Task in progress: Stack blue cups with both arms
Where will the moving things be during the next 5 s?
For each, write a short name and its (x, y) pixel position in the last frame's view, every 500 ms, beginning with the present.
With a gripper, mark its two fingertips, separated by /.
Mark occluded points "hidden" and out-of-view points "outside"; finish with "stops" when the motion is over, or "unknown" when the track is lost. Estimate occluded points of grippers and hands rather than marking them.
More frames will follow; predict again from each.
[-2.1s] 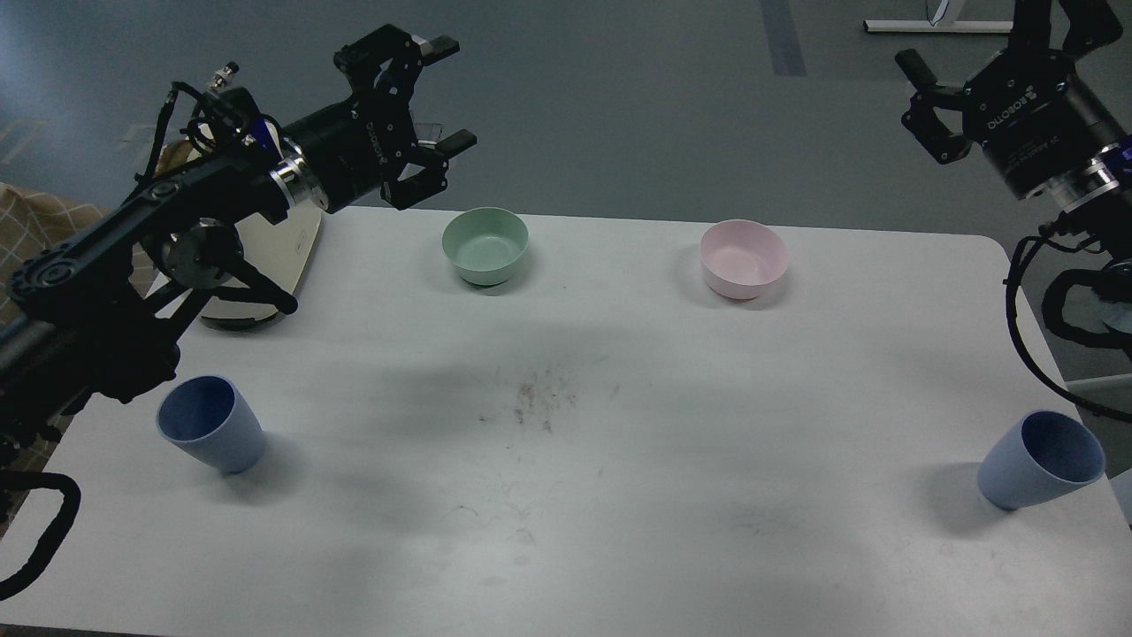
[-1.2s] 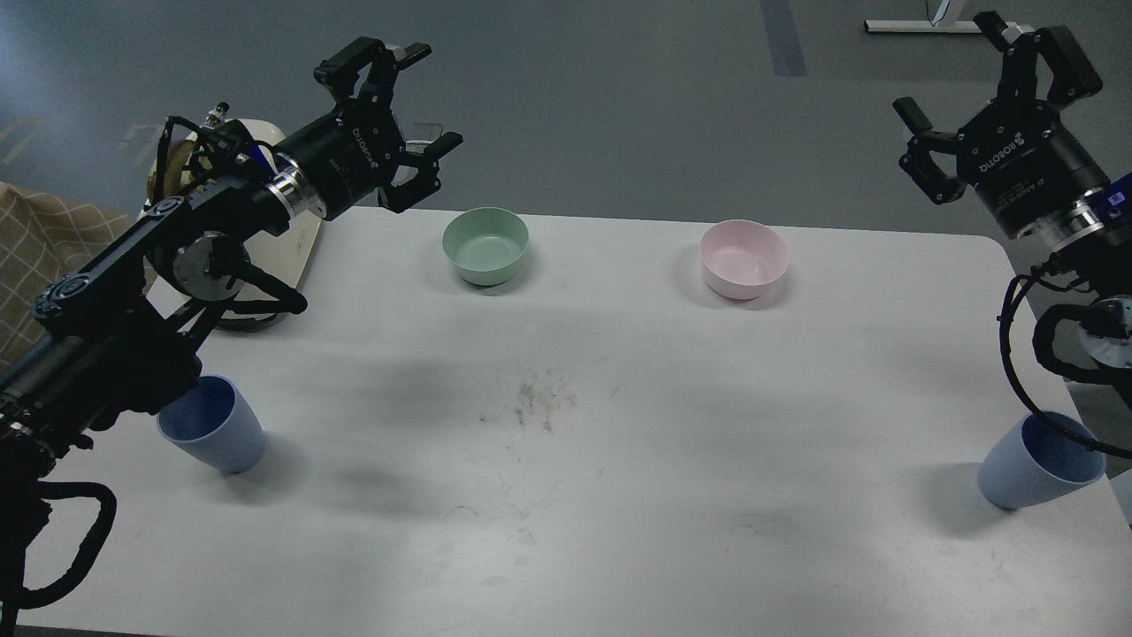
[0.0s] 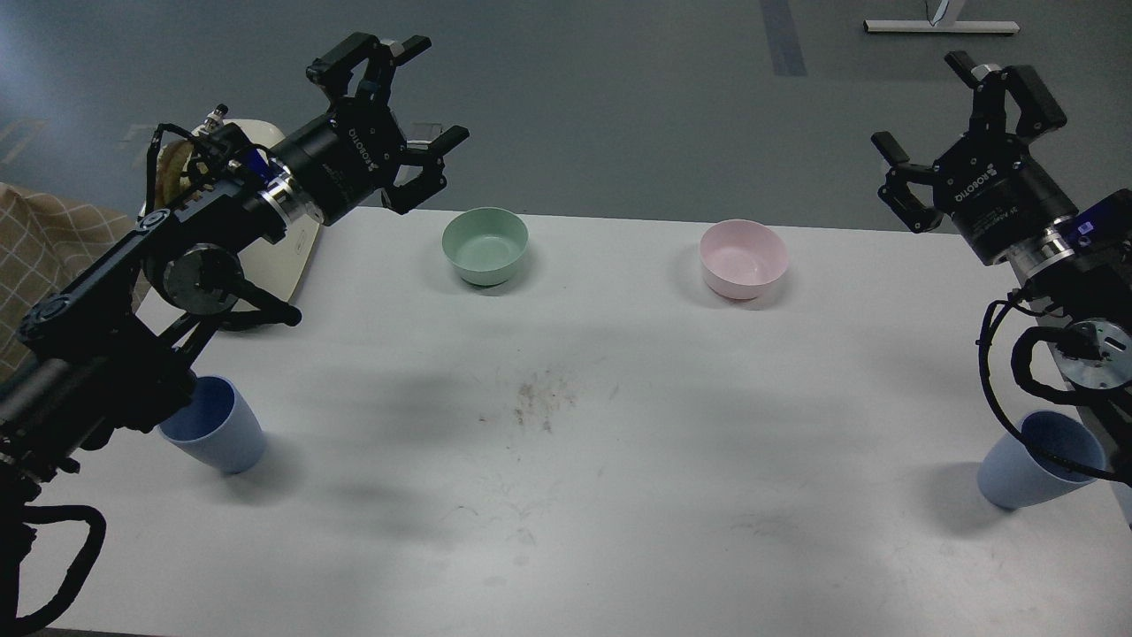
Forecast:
blue cup: (212, 425) (212, 425) (212, 425) (212, 425) (212, 425) (212, 425) (212, 425) (212, 425) (214, 425) (223, 421) (250, 404)
robot's left gripper: (431, 42)/(467, 126) (435, 38)/(472, 123) (421, 36)/(447, 121) (293, 26)/(275, 89) (230, 75)/(180, 101) (288, 211)/(226, 184) (223, 357)/(165, 321) (223, 376)/(165, 353) (208, 415)/(160, 401) (201, 420)/(199, 419) (215, 400)/(215, 400)
robot's right gripper: (959, 54)/(884, 128) (957, 44)/(881, 119) (961, 40)/(884, 117) (963, 30)/(885, 108) (953, 33)/(876, 111) (955, 31)/(877, 110) (938, 39)/(863, 117) (938, 44)/(864, 121) (939, 46)/(865, 123) (936, 57)/(864, 132) (933, 60)/(862, 135)

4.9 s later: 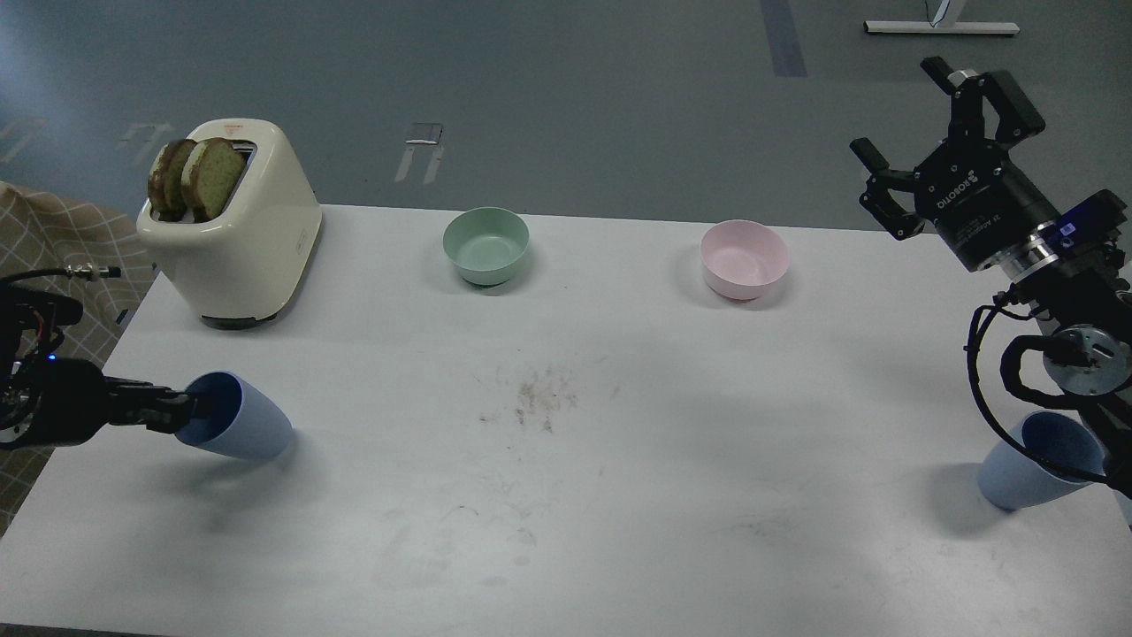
blue cup: (235, 416) (381, 303) (569, 310) (686, 345) (700, 402) (691, 421) (707, 429) (701, 430) (711, 431) stops
robot's left gripper: (210, 407)/(210, 407) (342, 288)/(342, 288) (592, 236)/(592, 236) (679, 323)/(679, 323) (703, 376)/(703, 376) (690, 399)/(690, 399) (709, 407)/(709, 407) (700, 411)/(698, 405) (696, 423)/(687, 394) (729, 403)/(696, 338) (683, 53)/(617, 58)
robot's right gripper: (934, 60)/(862, 135) (941, 8)/(864, 90) outside outside outside outside outside outside outside outside outside

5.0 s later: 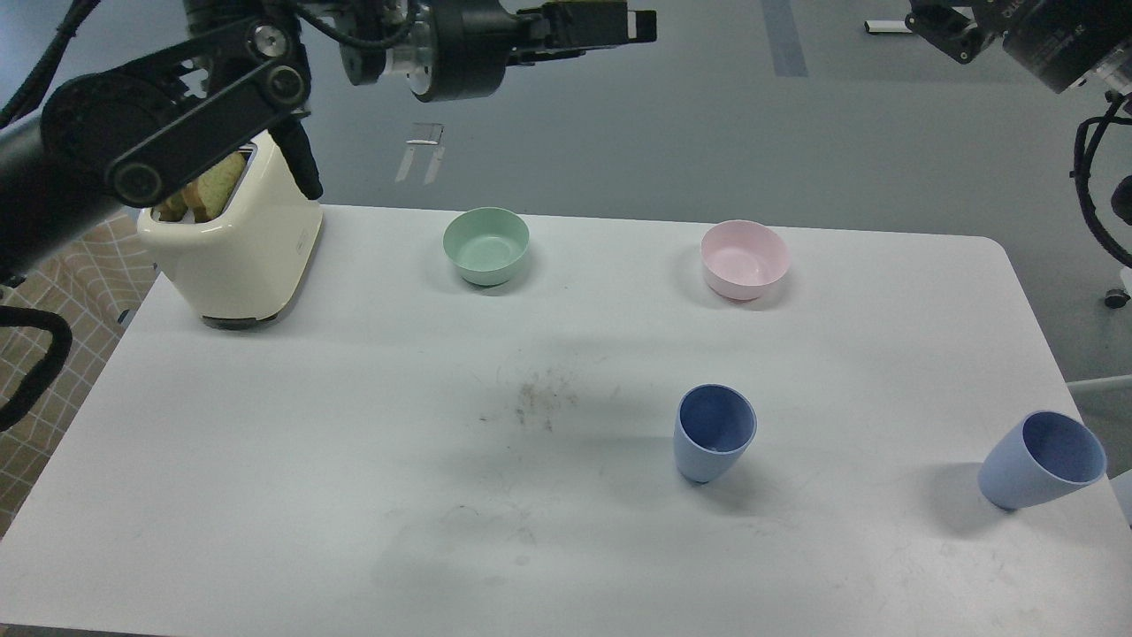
blue cup: (1040, 460) (1040, 460) (1040, 460) (1040, 460) (1040, 460) (1040, 460) (1039, 460) (1032, 448) (1003, 304) (810, 201) (706, 250)
robot's left gripper: (674, 45)/(608, 53) outside/(472, 48) outside/(511, 91) (519, 28)/(535, 117) (522, 27)/(540, 117) (522, 23)/(542, 114) (511, 31)/(533, 121) (506, 20)/(530, 111) (522, 19)/(546, 111) (521, 24)/(543, 116) (525, 29)/(546, 120)
robot's right gripper: outside (1029, 60)/(1035, 120) (1125, 273)/outside outside outside (1087, 433)/outside (1046, 459)/(1065, 465) (1044, 465)/(1044, 465) (1054, 295)/(1054, 295) (832, 188)/(832, 188) (710, 249)/(710, 249)

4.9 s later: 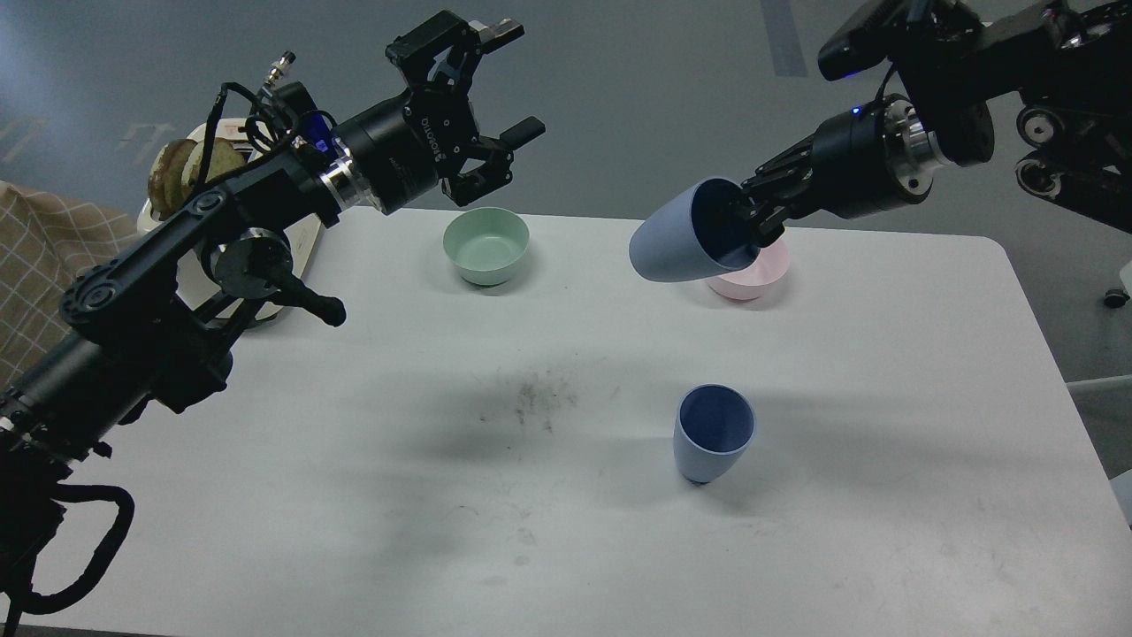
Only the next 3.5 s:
blue cup: (695, 232) (750, 327) (757, 361) (755, 382) (715, 398) (715, 409) (721, 418) (722, 403)
robot's left gripper: (524, 29)/(544, 119) (529, 29)/(549, 119) (530, 25)/(549, 116) (521, 26)/(541, 116) (520, 22)/(540, 113) (518, 21)/(539, 112) (488, 8)/(513, 98) (387, 30)/(424, 109)
robot's right gripper: (709, 222)/(709, 222) (763, 312)/(763, 312) (765, 345)/(765, 345) (762, 369)/(762, 369) (753, 389)/(771, 354) (750, 271)/(791, 225) (879, 15)/(934, 29) outside/(875, 3)

